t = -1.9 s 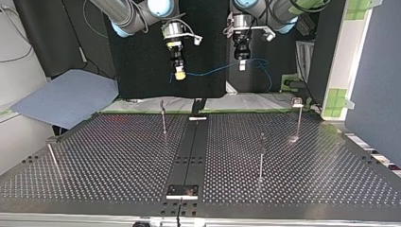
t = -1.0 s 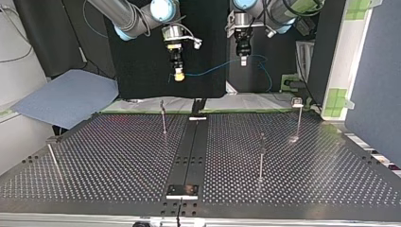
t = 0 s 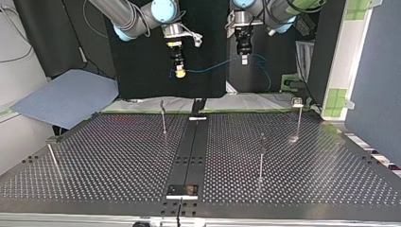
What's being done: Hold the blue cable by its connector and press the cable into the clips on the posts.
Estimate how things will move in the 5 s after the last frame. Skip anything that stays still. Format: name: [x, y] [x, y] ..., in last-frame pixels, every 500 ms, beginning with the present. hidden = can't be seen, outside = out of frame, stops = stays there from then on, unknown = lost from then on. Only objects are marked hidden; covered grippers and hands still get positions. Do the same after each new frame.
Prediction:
blue cable: [244, 63] [247, 68] [249, 83] [253, 102] [257, 115] [259, 116] [259, 116] [260, 115] [261, 117] [261, 120] [261, 124]
robot's left gripper: [245, 63] [252, 67] [259, 82] [265, 101] [281, 122] [280, 123] [280, 117] [284, 116] [288, 117] [291, 122] [289, 126]
robot's right gripper: [181, 71] [185, 84] [194, 92] [201, 97] [204, 106] [208, 113] [213, 118] [210, 118] [212, 118] [210, 124] [212, 129]

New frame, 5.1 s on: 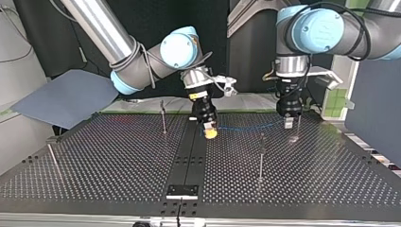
blue cable: [261, 125] [258, 125] [256, 127] [256, 129] [255, 131] [256, 133] [256, 134] [256, 135] [255, 142] stops
robot's left gripper: [289, 127] [281, 126] [278, 129] [275, 131] [279, 139] [281, 142] [283, 152] [285, 160] [285, 165] [290, 167] [293, 163]
robot's right gripper: [212, 129] [208, 131] [203, 133] [200, 134] [204, 133] [199, 135] [197, 137] [189, 146] [183, 152] stops

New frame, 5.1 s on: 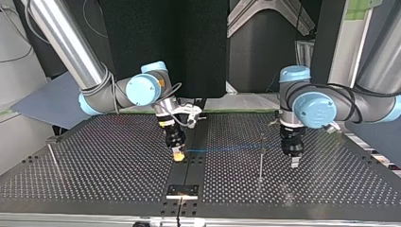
robot's left gripper: [293, 161] [284, 144] [282, 131] [273, 130] [270, 130] [269, 130] [267, 130] [249, 137] [245, 138] [244, 141] [247, 154]

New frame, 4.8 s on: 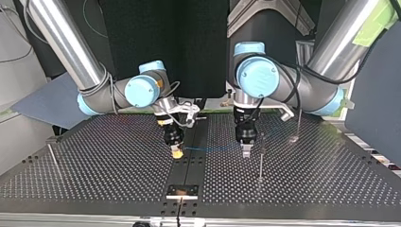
blue cable: [253, 140] [252, 141] [252, 141] [252, 142] [251, 143] [250, 142] [248, 138] [244, 134] [241, 127] [241, 124] [241, 124]
robot's left gripper: [246, 151] [243, 151] [243, 150] [244, 160] [244, 161] [242, 160] [229, 151] [218, 137] [209, 123] [203, 112] [198, 110]
robot's right gripper: [179, 149] [179, 150] [179, 149] [178, 150] [178, 150] [178, 150] [175, 147] [163, 138] [157, 127] [158, 117] [159, 108]

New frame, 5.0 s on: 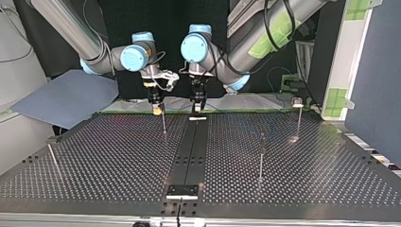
blue cable: [241, 124] [239, 122] [238, 121] [237, 119] [238, 121] [237, 120] [236, 122] [235, 124] [234, 125] stops
robot's left gripper: [198, 110] [192, 104] [191, 102] [180, 96] [173, 100] [176, 98] [170, 99] [171, 102] [172, 104] stops
robot's right gripper: [159, 108] [150, 101] [139, 94] [141, 83] [143, 85] [145, 93] [143, 98] [139, 97] [133, 102] [129, 105] [130, 105]

